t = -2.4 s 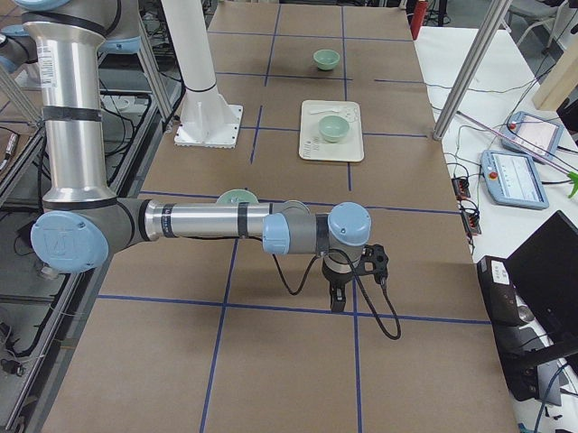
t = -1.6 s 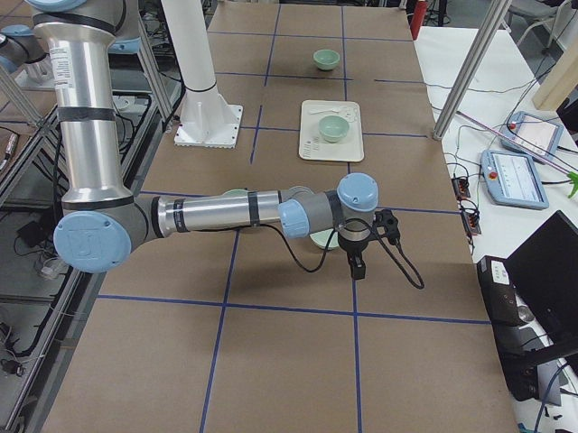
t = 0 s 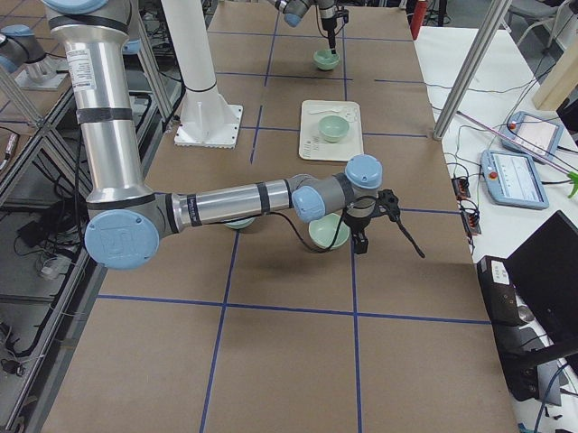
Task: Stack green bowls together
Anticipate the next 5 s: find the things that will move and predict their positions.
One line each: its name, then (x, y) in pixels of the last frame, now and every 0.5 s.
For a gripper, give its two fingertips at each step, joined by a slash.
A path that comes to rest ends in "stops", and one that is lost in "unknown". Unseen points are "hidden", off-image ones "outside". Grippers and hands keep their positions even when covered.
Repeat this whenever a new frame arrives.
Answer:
green bowl: (326, 60) (331, 61) (339, 59) (342, 70) (338, 97) (334, 120) stops
left gripper: (334, 55)/(333, 51) (332, 55)/(332, 52) (340, 53)/(339, 50) (342, 64)/(342, 61) (337, 90)/(336, 88) (333, 112)/(332, 109) (334, 113)/(333, 110) (335, 113)/(334, 111) (336, 113)/(334, 110) (336, 113)/(335, 110) (341, 93)/(339, 89)

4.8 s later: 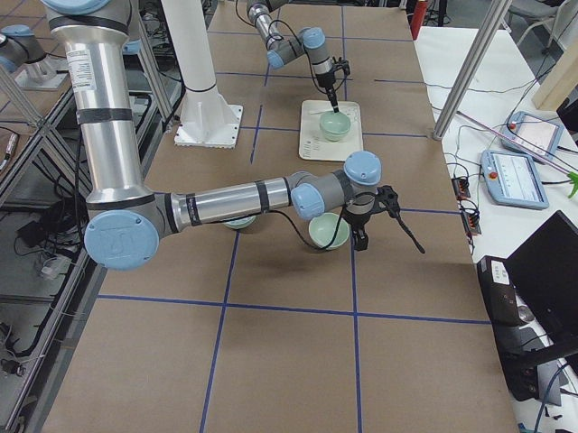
green bowl: (329, 232) (329, 232) (329, 232) (329, 232) (329, 232) (333, 218) (338, 196) (338, 127) (337, 122) stops
right gripper: (361, 251)/(359, 244) (355, 243)/(353, 237) (350, 240)/(348, 234) (347, 247)/(346, 241) (345, 254)/(344, 248) (344, 240)/(343, 235) (344, 216)/(343, 213) (342, 141)/(341, 138) (339, 134)/(339, 130) (337, 132)/(337, 128) (335, 129)/(335, 126)
left gripper: (337, 113)/(335, 109) (346, 60)/(346, 57) (353, 23)/(354, 20) outside outside outside outside outside outside outside outside

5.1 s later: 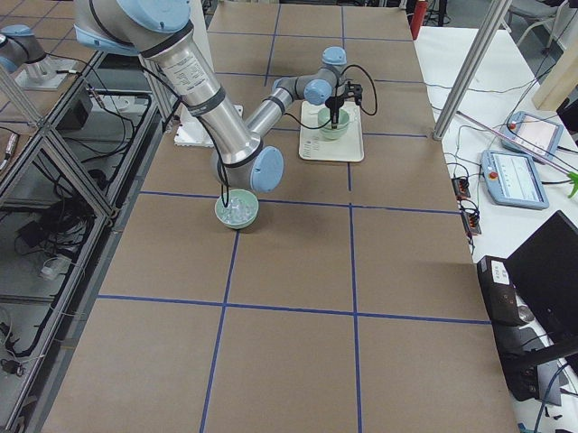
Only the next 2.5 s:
right gripper: (334, 129)/(334, 125) (341, 133)/(341, 129) (347, 137)/(347, 133) (374, 190)/(380, 187) (380, 245)/(389, 243) (343, 303)/(351, 301)

